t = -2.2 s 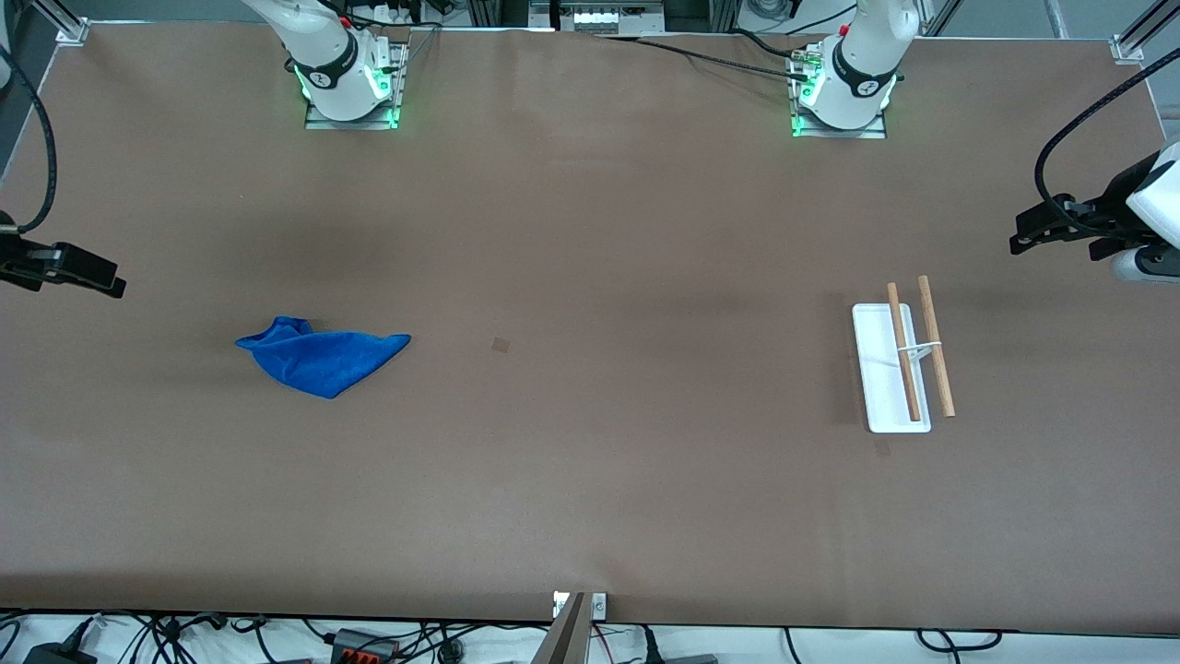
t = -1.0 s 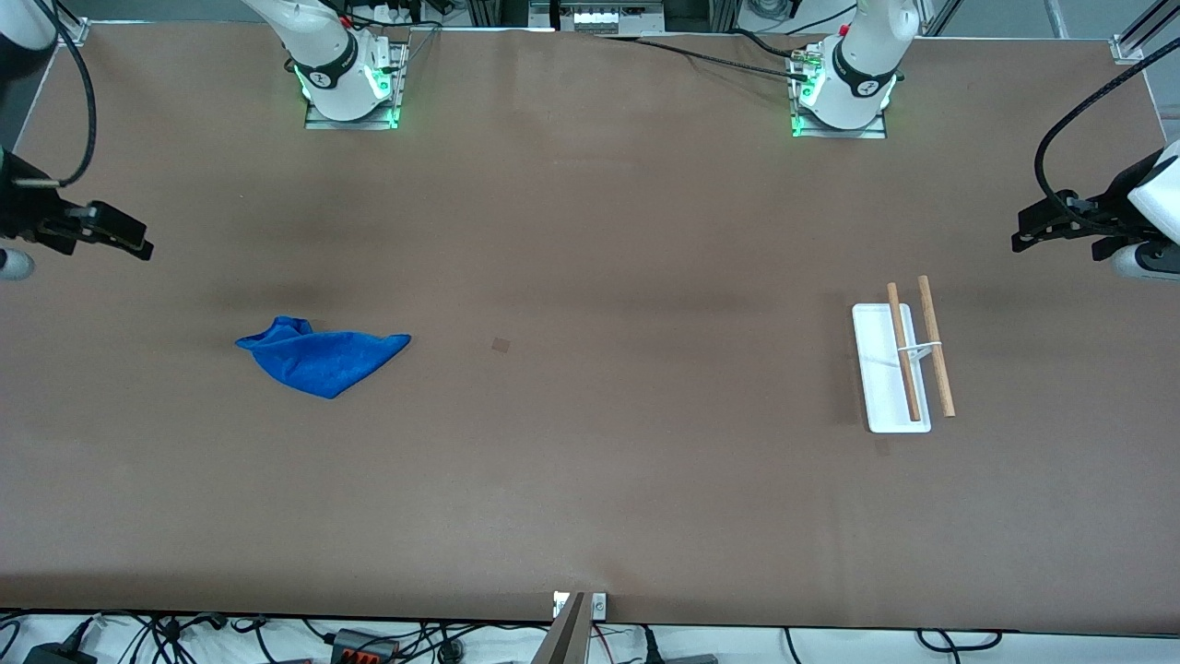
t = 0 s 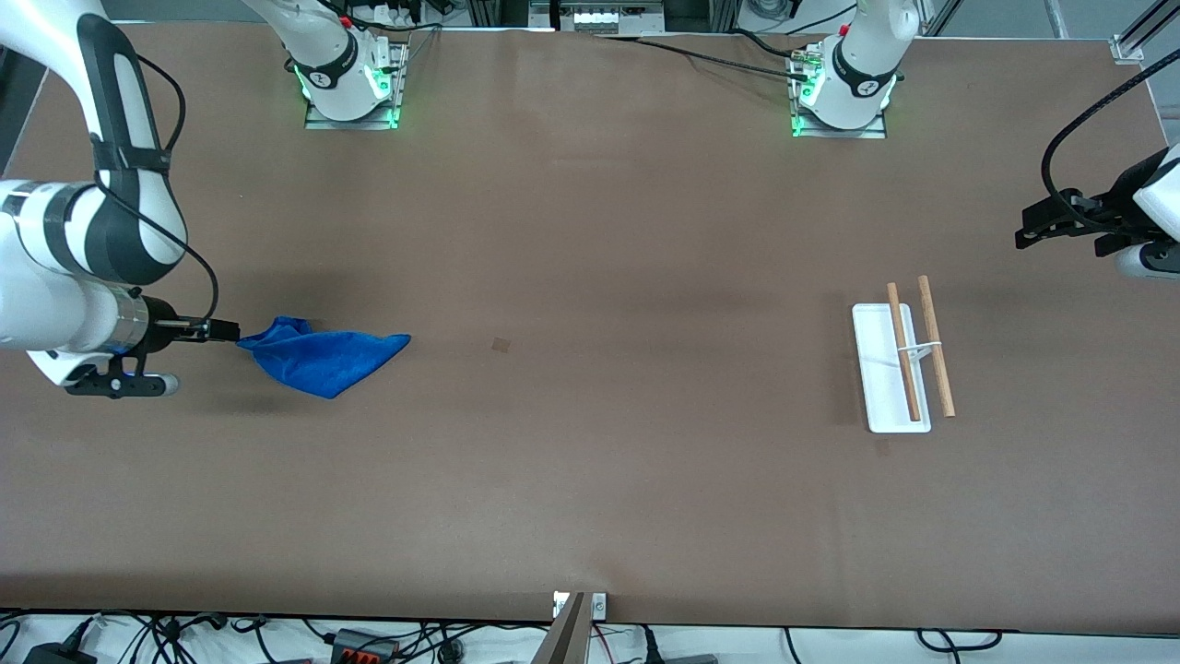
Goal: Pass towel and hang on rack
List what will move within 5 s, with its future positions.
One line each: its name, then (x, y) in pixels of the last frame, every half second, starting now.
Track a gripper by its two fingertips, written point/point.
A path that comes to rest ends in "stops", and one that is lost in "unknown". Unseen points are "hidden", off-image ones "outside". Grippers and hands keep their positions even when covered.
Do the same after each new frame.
blue towel: (323, 358) (323, 358) (323, 358) (323, 358) (324, 360) (379, 381) (559, 355) (610, 330) (618, 332) stops
robot's left gripper: (1020, 241)/(1093, 249) (1023, 242)/(1096, 249) (1023, 241)/(1096, 249) (1023, 241)/(1096, 249) (1023, 241)/(1096, 250) (1012, 242)/(1082, 253) (972, 249)/(1030, 279) (880, 270)/(901, 329) (746, 258)/(744, 318) (667, 248)/(666, 306) (660, 264)/(663, 322)
robot's right gripper: (178, 333)/(234, 335) (199, 350)/(248, 331) (224, 359)/(260, 328) (246, 353)/(267, 332) (260, 352)/(260, 351) (355, 372)/(356, 371) (523, 327)/(524, 326) (598, 297)/(599, 295) (613, 298)/(614, 297) stops

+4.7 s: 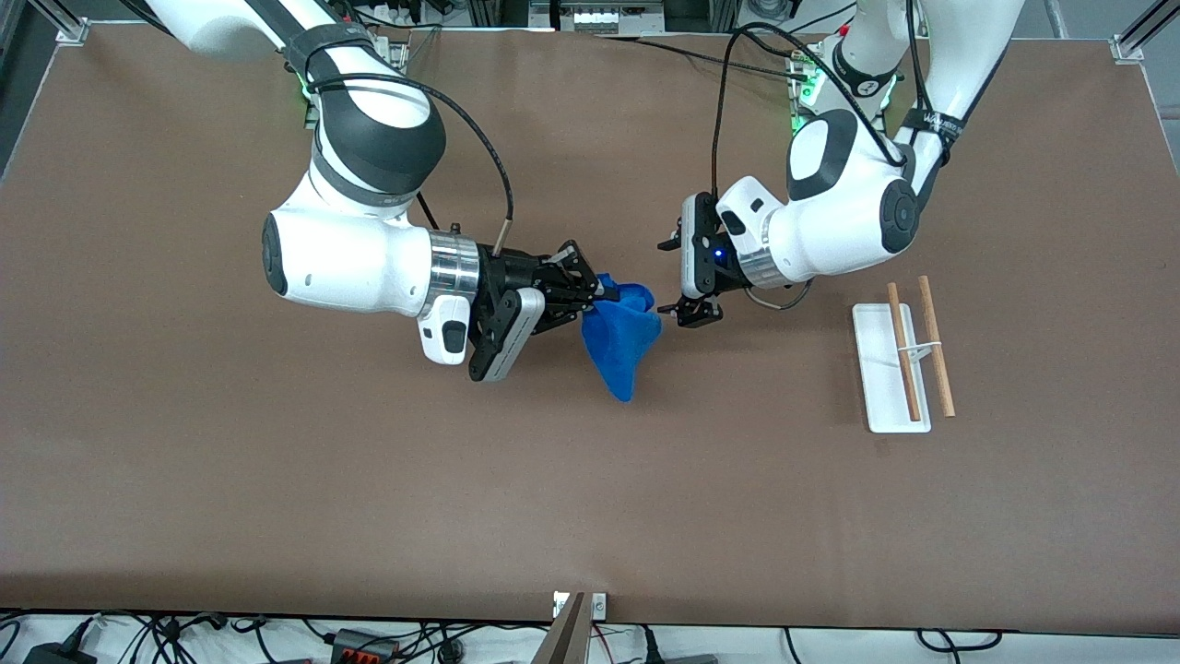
blue towel: (621, 336) (620, 337) (619, 338) (617, 339) (661, 351) (706, 363) (754, 374) (849, 373) (909, 364) (926, 357) (922, 358)
robot's left gripper: (661, 251)/(661, 309) (657, 268)/(661, 325) (645, 284)/(653, 341) (625, 309)/(632, 343) (623, 328)/(624, 329) (656, 329)/(656, 331) (781, 332)/(781, 334) (892, 339)/(892, 341) (967, 338)/(967, 339) (999, 334)/(1000, 336) (982, 342)/(983, 344)
robot's right gripper: (614, 299)/(615, 298) (614, 301)/(615, 300) (613, 302)/(614, 301) (612, 304)/(612, 303) (612, 304)/(612, 303) (599, 322)/(618, 292) (531, 366)/(566, 323) (407, 371)/(451, 347) (279, 356)/(337, 347) (156, 316)/(225, 318) (64, 294)/(137, 300)

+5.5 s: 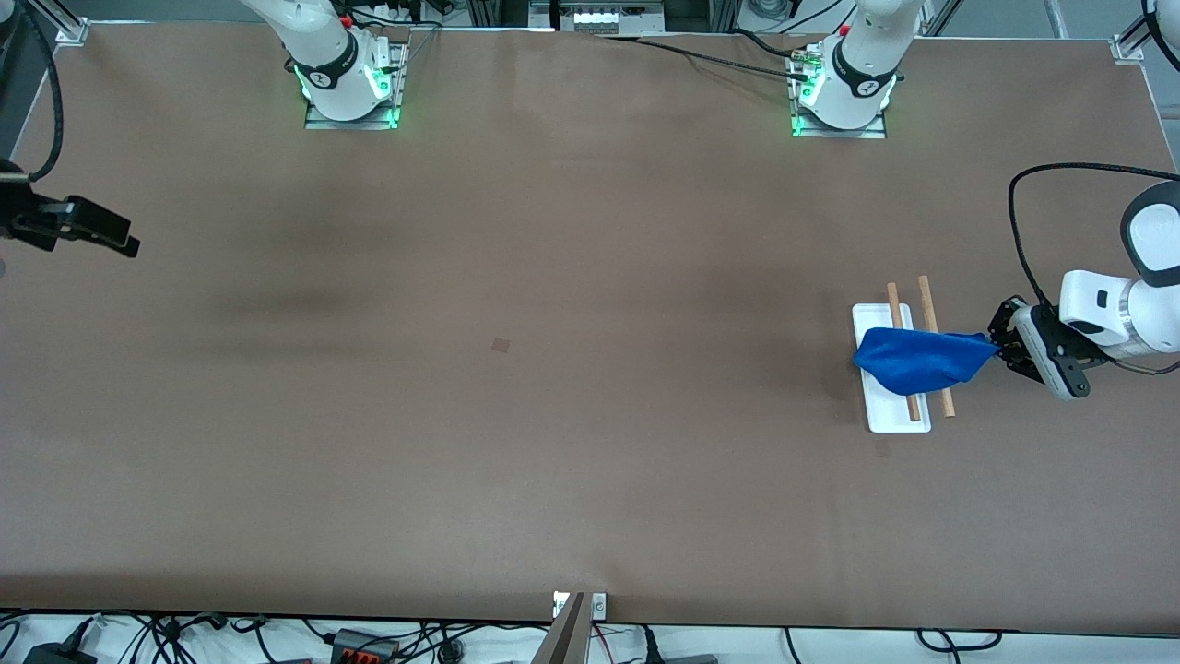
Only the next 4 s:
blue towel: (918, 360) (920, 358) (900, 365) stops
robot's left gripper: (977, 349)/(978, 353) (980, 350)/(981, 352) (977, 333)/(995, 367) (982, 325)/(1009, 376) (1014, 318)/(1049, 369) (1034, 298)/(1091, 338) (1002, 245)/(1077, 259) (1002, 255)/(1071, 256) (1008, 245)/(1079, 245)
robot's right gripper: (58, 243)/(133, 249) (86, 233)/(157, 237) (65, 237)/(138, 241) (31, 236)/(105, 244) (35, 237)/(109, 244) (36, 237)/(110, 244) (37, 238)/(112, 244) (41, 235)/(115, 241) (54, 236)/(127, 241)

